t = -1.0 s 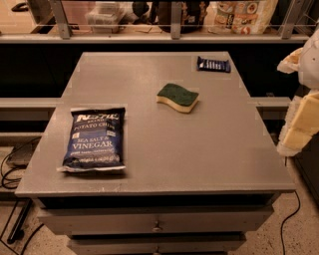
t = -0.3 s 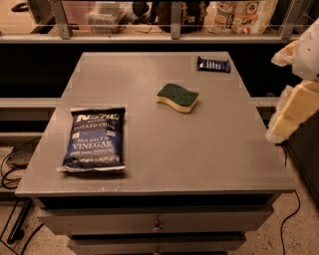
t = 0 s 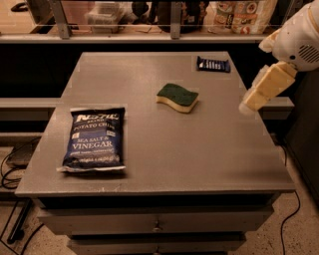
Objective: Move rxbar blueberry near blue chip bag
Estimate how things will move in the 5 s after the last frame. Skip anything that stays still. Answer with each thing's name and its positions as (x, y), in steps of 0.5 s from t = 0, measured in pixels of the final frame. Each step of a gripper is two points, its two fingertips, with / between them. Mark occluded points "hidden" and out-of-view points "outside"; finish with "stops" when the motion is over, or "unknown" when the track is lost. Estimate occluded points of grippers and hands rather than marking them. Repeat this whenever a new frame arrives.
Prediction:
robot gripper with yellow fingers: (245, 110)/(247, 100) (225, 90)/(230, 80) (218, 89)/(224, 79) (208, 81)/(214, 72) (203, 78)/(209, 68) (198, 76)/(204, 67) (191, 73)/(198, 64) (190, 69)/(197, 62) (190, 68)/(196, 61) (196, 68)/(200, 61) (200, 68)/(201, 62)

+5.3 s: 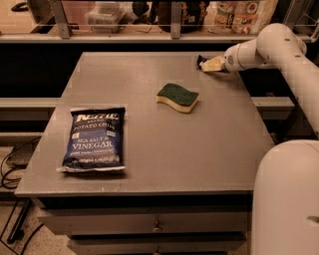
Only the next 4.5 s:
blue rxbar blueberry bar: (213, 64) (193, 64) (172, 65) (158, 66) (154, 74) (150, 86) (137, 104) (127, 114) (122, 118) (125, 121)
blue Kettle chip bag: (95, 140) (95, 140) (95, 140) (95, 140) (95, 140) (95, 140) (95, 140) (82, 154) (78, 158) (78, 158)
robot gripper with yellow fingers: (202, 68)/(202, 63) (185, 67)/(186, 62) (168, 66)/(169, 62) (156, 66)/(158, 62) (154, 68)/(155, 65) (149, 72)/(150, 68) (136, 87)/(137, 83) (126, 98)/(126, 93) (120, 102)/(120, 97) (115, 109)/(124, 92)

